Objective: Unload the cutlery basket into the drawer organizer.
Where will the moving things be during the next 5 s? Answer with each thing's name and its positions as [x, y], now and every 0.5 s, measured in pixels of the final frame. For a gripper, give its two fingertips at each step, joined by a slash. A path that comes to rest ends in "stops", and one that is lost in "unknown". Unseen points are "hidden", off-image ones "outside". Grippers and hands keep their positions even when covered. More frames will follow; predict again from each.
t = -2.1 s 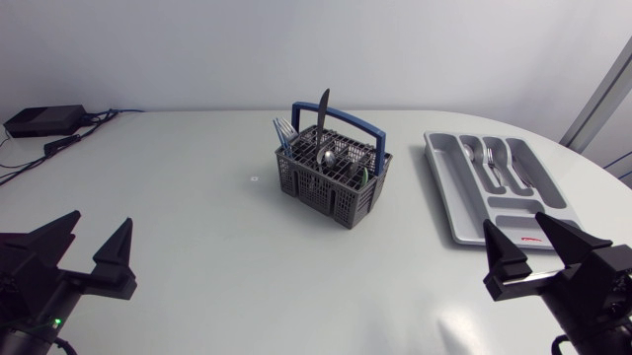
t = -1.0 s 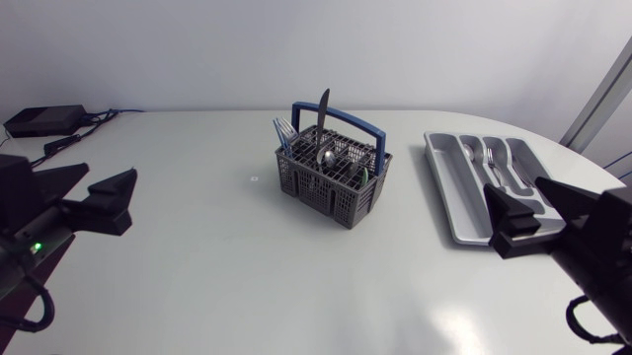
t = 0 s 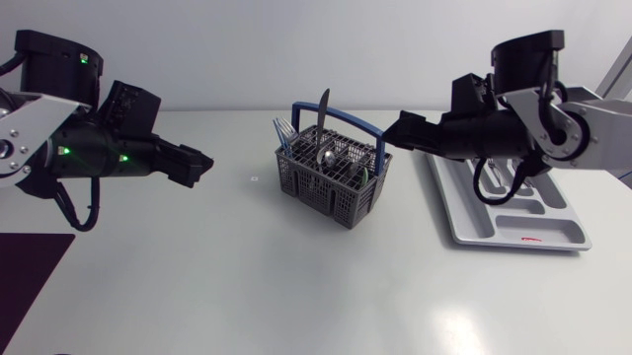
grey cutlery basket with blue handle: [333, 171] [333, 171] [322, 181] [312, 198] [310, 201] [312, 202] [310, 200] [307, 197] [303, 194] stops
blue chopstick: [289, 149] [289, 149] [277, 158] [263, 176] [261, 179] [262, 180] [259, 184] [255, 189] [251, 193] stops
blue chopstick: [287, 151] [287, 151] [276, 160] [262, 178] [260, 181] [261, 182] [259, 186] [255, 191] [252, 196] stops
silver fork: [299, 151] [299, 151] [286, 160] [274, 177] [272, 181] [273, 182] [274, 184] [275, 187] stops
robot's left gripper: [183, 158]/[218, 173] [183, 155]/[218, 174] [182, 159]/[215, 180] [184, 164]/[214, 184] [211, 172]/[235, 188] [236, 168]/[258, 185] [230, 189]/[251, 209] [201, 173]/[224, 197] [209, 167]/[225, 187] [224, 168]/[235, 183] [236, 173]/[241, 179]
robot's right gripper: [380, 138]/[416, 148] [367, 150]/[390, 142] [349, 160]/[353, 158] [341, 191]/[357, 174] [392, 215]/[408, 197] [368, 232]/[370, 229] [363, 197]/[365, 196] [367, 183]/[382, 171] [383, 214]/[409, 188] [388, 221]/[414, 193] [389, 234]/[415, 205]

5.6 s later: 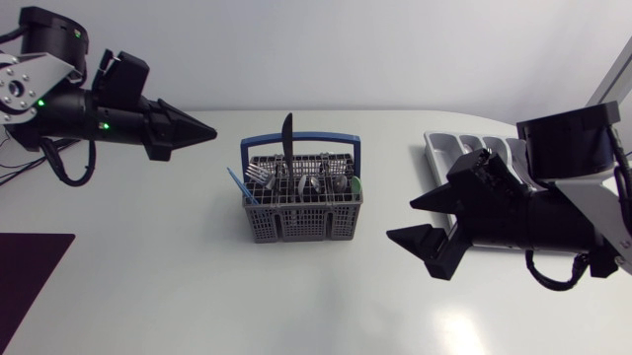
robot's left gripper: [218, 142]/[221, 146] [215, 164]/[221, 176] [220, 166]/[228, 185] [226, 169]/[234, 188] [230, 172]/[235, 184] [239, 175]/[242, 183] [235, 173]/[237, 178] [232, 178]/[235, 186] [236, 183]/[238, 189] [226, 190]/[231, 206] [228, 175]/[234, 196]
robot's right gripper: [385, 238]/[411, 207] [381, 237]/[407, 204] [381, 243]/[407, 210] [380, 244]/[406, 211] [378, 244]/[404, 211] [378, 245]/[404, 213] [378, 246]/[404, 214] [378, 246]/[404, 214] [378, 250]/[404, 217] stops

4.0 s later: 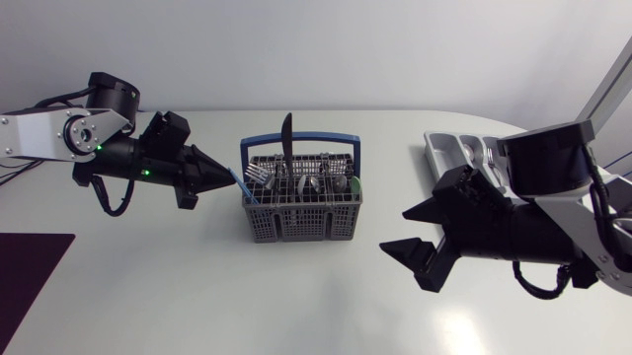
blue chopstick: [250, 194] [250, 194] [250, 194] [250, 194] [250, 194] [250, 194] [251, 194] [251, 193] [235, 170] [202, 128] [232, 151]
robot's left gripper: [236, 183]/[238, 189] [226, 190]/[231, 206] [228, 175]/[234, 196] [231, 185]/[234, 197] [235, 184]/[237, 192] [240, 184]/[242, 192] [246, 188]/[247, 193] [247, 189]/[247, 190] [234, 170]/[234, 172] [190, 119]/[191, 121] [209, 119]/[209, 121]
robot's right gripper: [378, 250]/[404, 217] [377, 249]/[402, 217] [375, 252]/[400, 220] [371, 257]/[395, 227] [368, 257]/[392, 227] [368, 256]/[392, 226] [368, 256]/[392, 226] [367, 255]/[391, 226] [365, 253]/[389, 222] [364, 252]/[389, 216] [337, 240]/[364, 195]

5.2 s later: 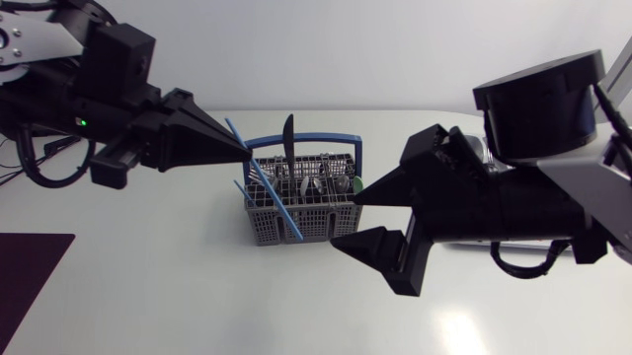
blue chopstick: [264, 179] [285, 191] [306, 202] [328, 213] [330, 213] [331, 212] [336, 212] [354, 212] [421, 189] [459, 180] [453, 192]
robot's left gripper: [251, 164]/[250, 166] [303, 204]/[303, 206] [327, 202]/[326, 204] [326, 194]/[325, 196] [332, 193]/[331, 195] [332, 193]/[331, 195] [332, 193]/[331, 195] [270, 67]/[271, 78] [198, 112]/[207, 141] [197, 167]/[199, 206] [214, 182]/[212, 225]
robot's right gripper: [328, 247]/[354, 202] [326, 241]/[348, 205] [328, 237]/[343, 211] [334, 239]/[353, 209] [327, 249]/[345, 219] [328, 246]/[333, 237] [329, 245]/[329, 244] [355, 242]/[355, 241] [447, 194]/[447, 193] [458, 195]/[459, 195] [449, 196]/[468, 197]

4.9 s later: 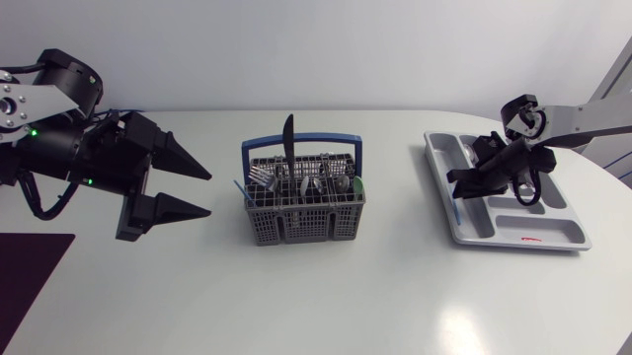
blue chopstick: [254, 203] [254, 203] [254, 203] [252, 200] [236, 185] [204, 163] [212, 176] [267, 233] [311, 259] [326, 254] [323, 248]
robot's left gripper: [212, 184]/[209, 227] [231, 181]/[230, 216] [248, 192]/[248, 204] [244, 197]/[244, 200] [228, 178]/[228, 180] [200, 161]/[200, 164] [182, 153]/[182, 156] [258, 228]/[257, 230] [303, 244]/[303, 246] [315, 237]/[314, 240] [312, 232]/[312, 234]
robot's right gripper: [453, 199]/[463, 199] [429, 185]/[461, 180] [398, 202]/[431, 190] [386, 211]/[419, 196] [373, 214]/[406, 195] [360, 219]/[392, 192] [350, 253]/[377, 206] [349, 292]/[369, 236] [339, 306]/[354, 253] [336, 300]/[346, 269] [339, 288]/[340, 285]

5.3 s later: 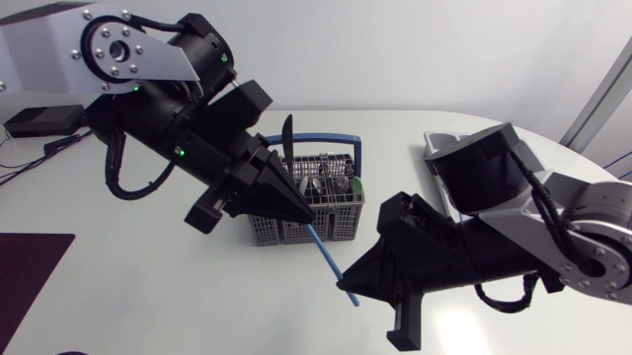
blue chopstick: [322, 247] [383, 227] [453, 186] [466, 177] [467, 201] stops
silver fork: [278, 191] [278, 191] [278, 191] [278, 191] [278, 191] [278, 191] [278, 191] [277, 189] [273, 180] [267, 171] [261, 161]
robot's left gripper: [310, 227]/[309, 233] [261, 100]/[268, 126] [224, 138]/[238, 171] [218, 163]/[236, 188] [231, 183]/[249, 192] [248, 179]/[267, 184] [252, 180]/[271, 186] [263, 176]/[265, 177] [256, 163]/[257, 163] [249, 149]/[251, 149] [245, 137]/[247, 137]
robot's right gripper: [338, 288]/[339, 286] [387, 269]/[388, 268] [451, 217]/[452, 217] [466, 200]/[467, 200] [457, 209]/[471, 208] [440, 189]/[473, 184] [423, 195]/[458, 187] [418, 199]/[453, 189] [414, 204]/[450, 193] [409, 205]/[445, 193] [390, 201]/[424, 182]

